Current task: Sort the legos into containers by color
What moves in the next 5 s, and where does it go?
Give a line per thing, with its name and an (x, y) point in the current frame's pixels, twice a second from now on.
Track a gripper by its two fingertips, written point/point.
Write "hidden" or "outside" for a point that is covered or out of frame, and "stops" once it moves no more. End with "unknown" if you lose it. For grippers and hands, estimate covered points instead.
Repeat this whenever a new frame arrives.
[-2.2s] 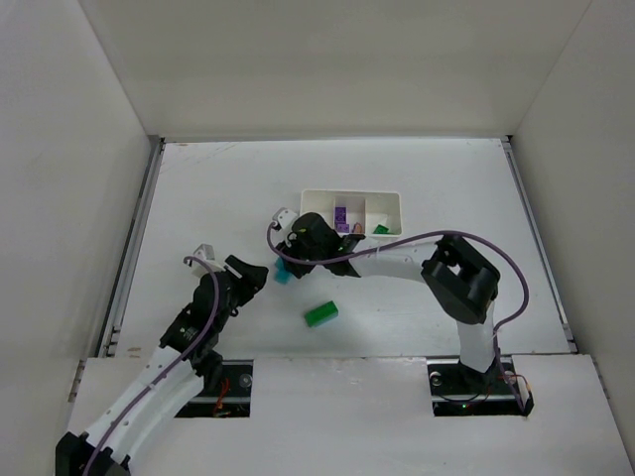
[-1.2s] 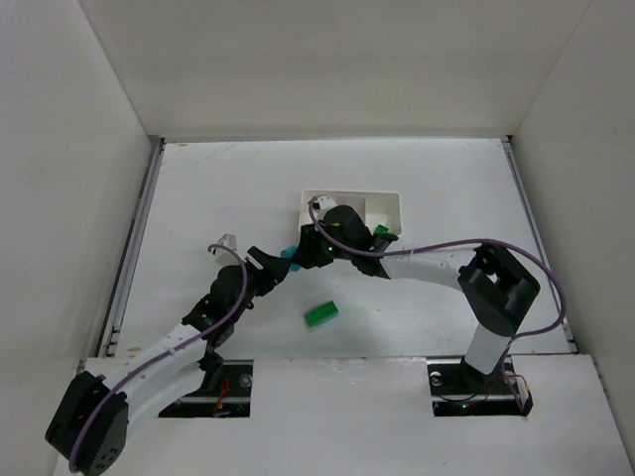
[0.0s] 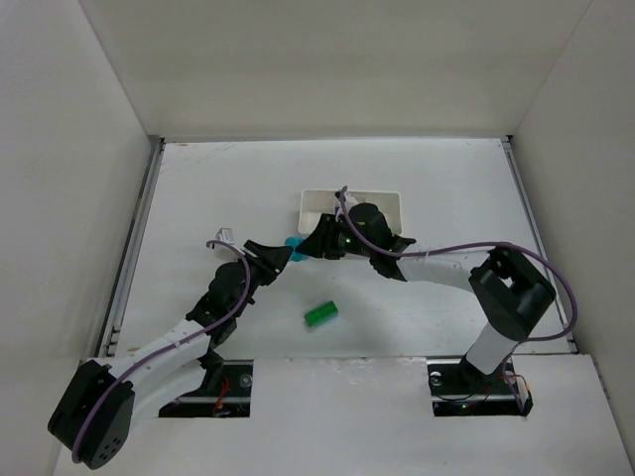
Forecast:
rounded teal lego: (295, 245) (299, 243) (308, 236) (311, 235) (309, 238) (306, 241) (313, 237) (349, 223) (384, 211) stops
small teal lego brick: (297, 256) (301, 254) (303, 250) (303, 250) (306, 251) (321, 278) (359, 296) hidden hidden hidden (326, 209)
small teal lego brick: hidden hidden (310, 245) (310, 243) (310, 246) (308, 249) (313, 244) (347, 230) (381, 217) stops
flat green lego plate: hidden hidden (301, 243) (302, 241) (301, 243) (298, 246) (305, 241) (340, 226) (374, 212) stops
robot's left gripper: (283, 253)/(290, 247) (287, 251)/(293, 246) (289, 255)/(297, 249) (291, 256)/(297, 252) (292, 255)/(301, 248) (297, 255)/(304, 250) (309, 271)/(320, 268) (345, 278)/(366, 286) (368, 294)/(384, 309) (360, 285)/(369, 292) (318, 208)/(329, 208)
robot's right gripper: (297, 249)/(304, 249) (301, 247)/(309, 247) (309, 240)/(317, 240) (309, 239)/(317, 239) (310, 241)/(318, 242) (305, 246)/(313, 247) (311, 245)/(319, 246) (356, 215)/(364, 216) (382, 213)/(390, 216) stops

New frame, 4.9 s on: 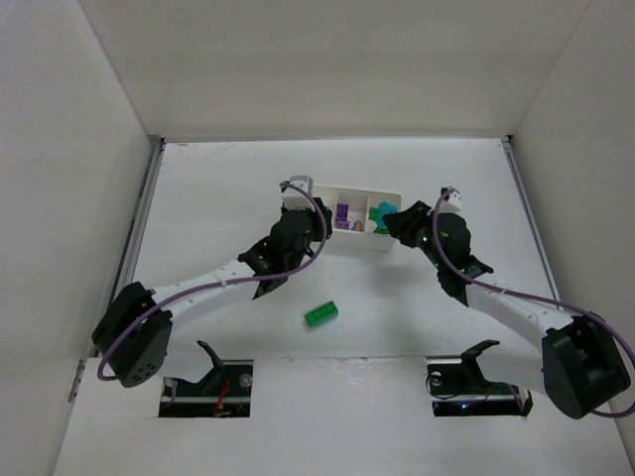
rounded teal lego: (387, 213) (387, 213) (375, 220) (370, 221) (371, 219) (381, 211) (391, 206) (369, 209) (342, 209) (326, 204) (321, 211)
small teal lego brick: (326, 209) hidden hidden hidden hidden hidden hidden hidden (314, 218) stops
small teal lego brick: (383, 220) (383, 220) (371, 226) (365, 228) (365, 226) (367, 223) (377, 218) (348, 226) (314, 240) (303, 252) (306, 253)
flat green lego plate: (376, 214) (376, 214) hidden hidden hidden hidden (366, 216) (335, 226) (299, 242) (288, 255) (291, 256)
robot's left gripper: (318, 211)/(329, 211) (310, 212)/(330, 210) (335, 218)/(354, 218) (345, 231)/(359, 230) (354, 220)/(358, 220) (352, 221)/(356, 221) (357, 213)/(362, 213) (329, 230)/(333, 230) (279, 244)/(282, 243) (275, 256)/(279, 255) (280, 258)/(284, 257)
robot's right gripper: (385, 216)/(393, 219) (384, 216)/(392, 219) (371, 223)/(379, 225) (367, 225)/(375, 227) (367, 222)/(375, 224) (379, 218)/(386, 220) (390, 209)/(396, 211) (381, 214)/(388, 217) (336, 204)/(344, 206) (321, 207)/(330, 209) (316, 204)/(331, 208)

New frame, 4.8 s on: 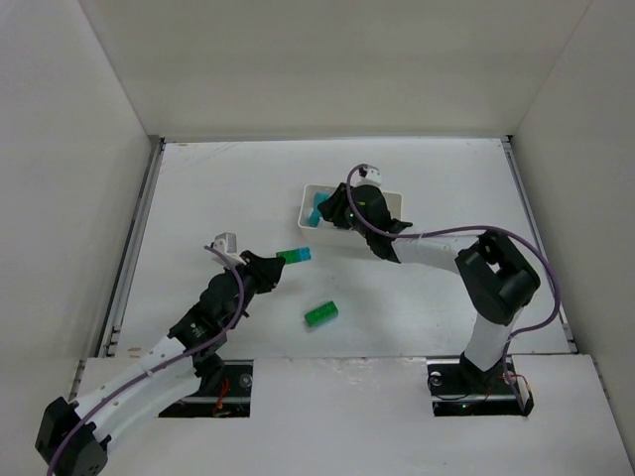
rounded teal lego: (321, 203) (321, 220) (321, 220) (321, 220) (321, 220) (321, 220) (321, 220) (321, 220) (321, 220) (321, 220) hidden
small teal lego brick: (305, 254) (308, 252) (310, 246) (315, 245) (320, 247) (321, 251) (332, 236) (323, 218) (313, 209) (311, 205) (310, 205)
flat green lego plate: (290, 257) (293, 255) (295, 249) (300, 248) (304, 250) (306, 253) (300, 255) (295, 253) (302, 252) (337, 232) (371, 208)
robot's left gripper: (278, 258)/(282, 257) (281, 256)/(285, 254) (285, 251)/(288, 250) (288, 248)/(291, 247) (296, 252)/(299, 251) (297, 256)/(300, 255) (293, 256)/(297, 255) (285, 255)/(288, 254) (287, 258)/(291, 257) (329, 234)/(333, 234) (373, 204)/(377, 204)
robot's right gripper: (320, 206)/(329, 208) (322, 207)/(339, 211) (343, 240)/(353, 239) (325, 271)/(343, 263) (314, 263)/(331, 256) (316, 254)/(330, 250) (324, 244)/(331, 243) (322, 215)/(330, 216) (316, 203)/(333, 207) (393, 213)/(397, 215) (416, 224)/(425, 230)

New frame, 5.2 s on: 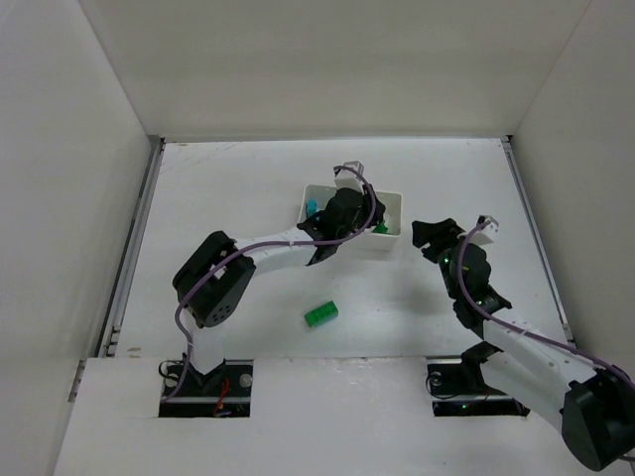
green lego brick: (328, 310) (328, 310) (328, 310) hidden (328, 310) (328, 310) (323, 304) (311, 295) hidden hidden (311, 290)
green lego brick: (314, 317) (314, 317) (314, 317) (314, 317) (314, 317) (314, 317) (315, 315) (318, 309) (319, 307) stops
long teal lego brick: (321, 317) (321, 317) (321, 317) (321, 317) (321, 317) (321, 317) (319, 313) (315, 304) hidden hidden hidden
robot's left gripper: (372, 207)/(384, 207) (353, 198)/(388, 199) (268, 237)/(304, 234) (233, 249)/(265, 234) (242, 262)/(273, 247) (248, 264)/(280, 251) (250, 264)/(282, 252) (252, 268)/(284, 256) (247, 268)/(278, 255) (244, 268)/(274, 255) (249, 268)/(272, 259)
robot's right gripper: (415, 221)/(428, 230) (403, 231)/(410, 234) (332, 276)/(355, 269) (312, 319)/(338, 313) (310, 291)/(331, 292) (335, 300)/(335, 300) (338, 327)/(339, 326) (316, 286)/(322, 284) (302, 293)/(326, 282) (299, 297)/(318, 287) (308, 296)/(319, 291)

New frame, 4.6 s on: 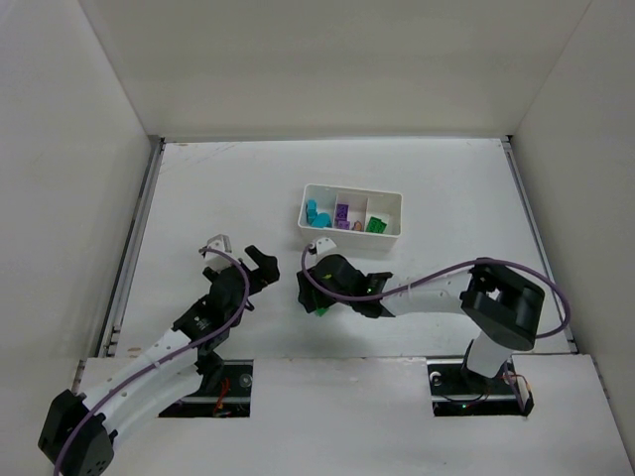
green lego brick: hidden (311, 290) (329, 261) (323, 247) (318, 240) (318, 239) (318, 239) (318, 242) (316, 247) (315, 250) (309, 243)
green lego brick: (319, 307) (320, 302) (335, 276) (328, 263) (322, 257) (321, 257) (321, 257) (320, 259) (315, 265) (314, 267) (309, 262)
long teal lego brick: hidden hidden (329, 263) (318, 256) (311, 249) (311, 247) (310, 248) (310, 249) (306, 254) (305, 256) (300, 249)
robot's left gripper: (244, 270)/(274, 257) (250, 269)/(273, 259) (276, 269)/(293, 261) (304, 266)/(319, 260) (307, 258)/(317, 255) (305, 258)/(318, 253) (311, 254)/(321, 250) (313, 252)/(318, 250) (307, 259)/(312, 256) (307, 262)/(311, 260) (302, 255)/(304, 251)
robot's right gripper: (300, 298)/(319, 288) (309, 295)/(319, 289) (328, 261)/(337, 260) (316, 248)/(321, 251) (310, 241)/(311, 248) (312, 240)/(312, 246) (311, 241)/(311, 248) (311, 238)/(311, 249) (316, 237)/(318, 246) (313, 242)/(315, 245) (312, 241)/(312, 244)

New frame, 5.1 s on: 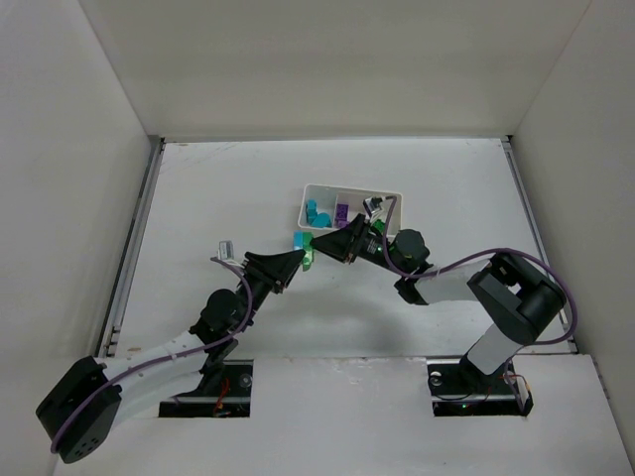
green lego brick: (308, 241) (309, 241) (311, 244) (326, 243) (351, 229) (366, 226) (378, 227) (388, 227) hidden hidden hidden
green lego brick: (308, 260) (310, 260) (311, 261) (306, 260) (307, 262) (308, 253) (308, 241) (309, 229) (316, 225) (319, 222) (332, 215)
long teal lego brick: (299, 247) (300, 248) (300, 250) (297, 249) (298, 252) (299, 243) (299, 231) (301, 220) (306, 216) (310, 213) (304, 212)
robot's left gripper: (302, 253)/(302, 250) (303, 254)/(304, 250) (306, 257)/(307, 253) (303, 260)/(304, 256) (298, 256)/(300, 253) (305, 244)/(310, 241) (299, 233)/(306, 229) (301, 227)/(306, 222) (309, 216)/(311, 211) (312, 221)/(314, 216) (311, 221)/(312, 216)
robot's right gripper: (311, 240)/(311, 243) (308, 238)/(309, 241) (308, 237)/(308, 240) (316, 243)/(316, 245) (346, 228)/(348, 230) (377, 207)/(386, 210) (379, 206)/(389, 208) (363, 203)/(381, 207) (320, 228)/(328, 230) (314, 230)/(316, 232) (321, 227)/(322, 229)

